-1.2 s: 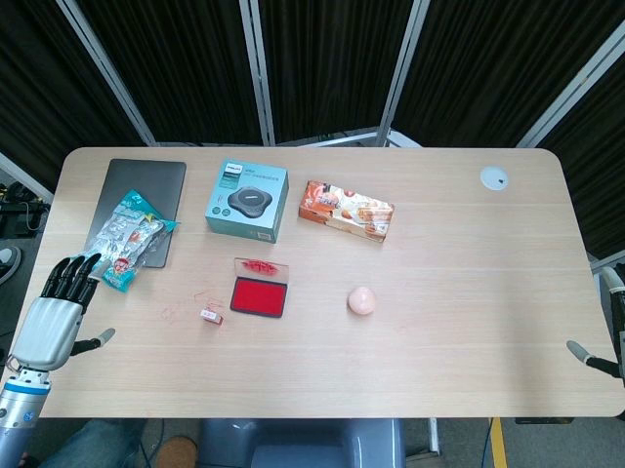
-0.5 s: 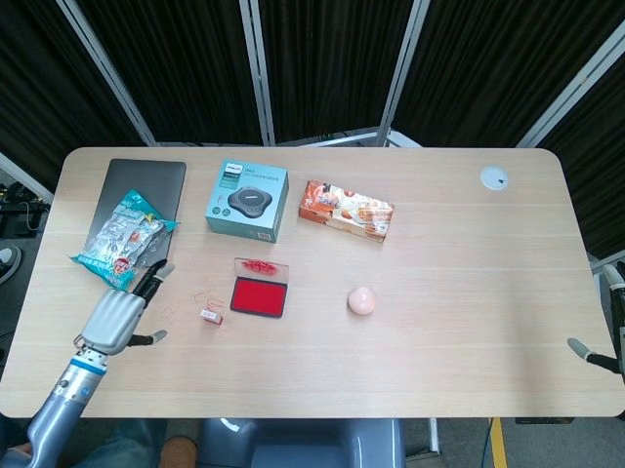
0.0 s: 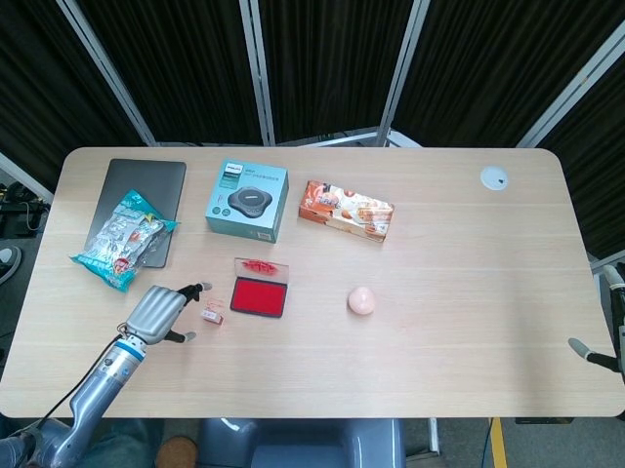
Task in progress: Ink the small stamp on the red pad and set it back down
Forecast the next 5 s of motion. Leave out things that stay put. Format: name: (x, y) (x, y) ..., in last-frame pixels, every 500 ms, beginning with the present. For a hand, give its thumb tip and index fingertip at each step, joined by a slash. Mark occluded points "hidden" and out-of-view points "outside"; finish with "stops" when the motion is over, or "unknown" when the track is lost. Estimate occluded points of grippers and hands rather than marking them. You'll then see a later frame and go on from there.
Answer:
small stamp: (212, 316) (212, 316) (212, 316) (212, 316) (214, 316) (225, 308) (245, 295) (255, 296) (256, 297) (256, 297) (245, 293)
left robot hand: (194, 334)/(211, 287) (200, 327)/(213, 299) (207, 326)/(218, 305) (209, 322)/(216, 308) (210, 320)/(216, 309) (219, 312)/(224, 302) (242, 301)/(246, 290) (254, 301)/(258, 290) (257, 303)/(260, 292) (257, 303)/(259, 292) (246, 298)/(248, 287)

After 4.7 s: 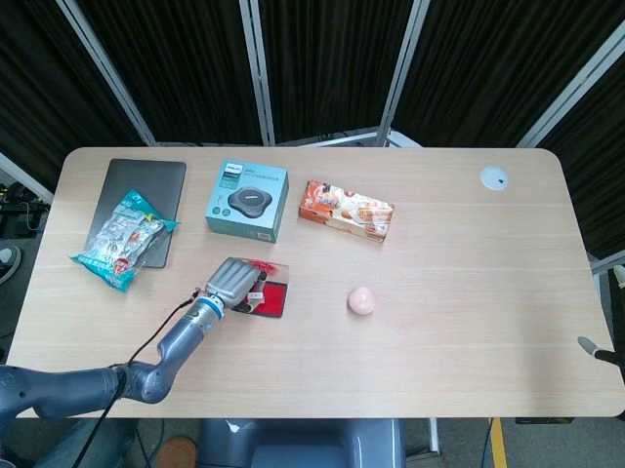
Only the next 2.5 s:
small stamp: (256, 297) (238, 290) (219, 309) (225, 316) stops
left robot hand: (256, 302)/(259, 292) (239, 295)/(241, 284) (218, 314)/(222, 302) (223, 321)/(226, 309) (222, 321)/(227, 304) (206, 303)/(215, 276)

